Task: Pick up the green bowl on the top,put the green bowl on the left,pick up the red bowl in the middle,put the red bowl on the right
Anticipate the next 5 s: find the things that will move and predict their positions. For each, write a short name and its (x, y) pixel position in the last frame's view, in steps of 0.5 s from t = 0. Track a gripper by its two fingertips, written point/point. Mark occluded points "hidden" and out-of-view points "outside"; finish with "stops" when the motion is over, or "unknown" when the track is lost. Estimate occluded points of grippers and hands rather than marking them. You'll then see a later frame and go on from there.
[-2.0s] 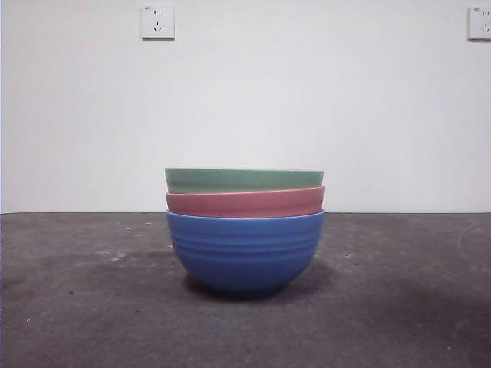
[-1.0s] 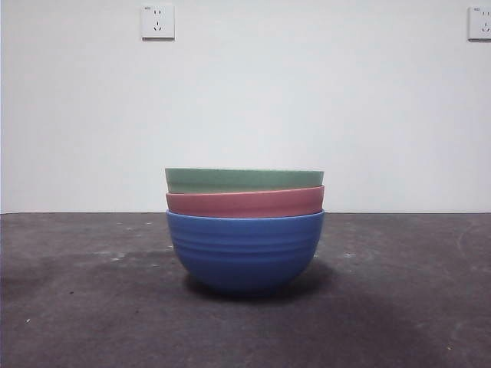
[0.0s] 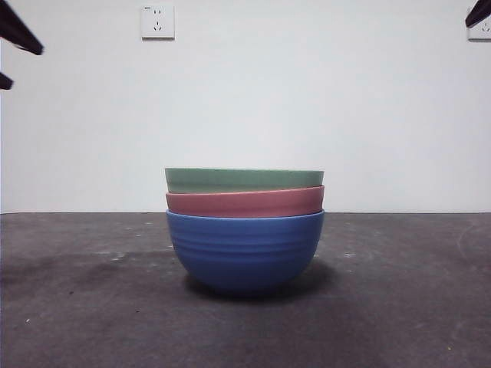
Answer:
green bowl: (244, 212) (244, 212) (244, 212) (239, 203) (237, 181) (192, 99) (76, 144) (83, 211) (84, 241) (86, 246) (86, 246)
left gripper: (11, 85)/(41, 51) (121, 100)/(153, 82) (158, 177)/(188, 173) (175, 178)/(182, 178) (176, 149)/(182, 148) (127, 70)/(134, 68) (8, 106)/(15, 104) (23, 178)/(30, 177) (25, 213)/(34, 213) (17, 149)/(71, 140) outside
right gripper: (467, 25)/(489, 71) (459, 36)/(489, 81) (459, 37)/(489, 81) (459, 37)/(489, 81) (459, 37)/(489, 81) (459, 37)/(489, 81) (459, 37)/(489, 81) (459, 37)/(489, 81) (459, 37)/(489, 81) (397, 34)/(442, 77) (302, 135)/(341, 141)

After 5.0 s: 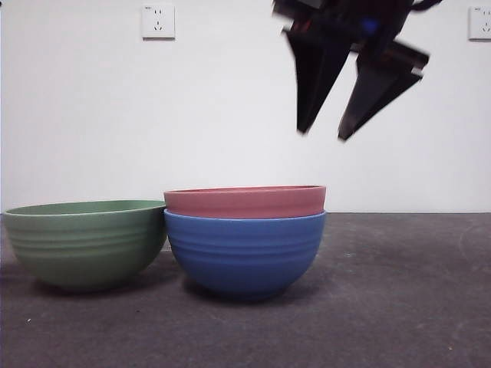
red bowl: (245, 231) (245, 231) (245, 222) (261, 172) (342, 109) (445, 160) (393, 230) (386, 243) stops
blue bowl: (245, 251) (245, 251) (247, 251) (259, 251) (260, 251) (258, 251) (247, 252) stops
right gripper: (302, 132)/(342, 139) (296, 201)/(323, 205) (304, 192)/(312, 191) (321, 140)/(329, 139) (371, 67)/(381, 66) outside (443, 204)/(456, 202) (423, 147)/(450, 150) (424, 3)/(443, 9) outside outside

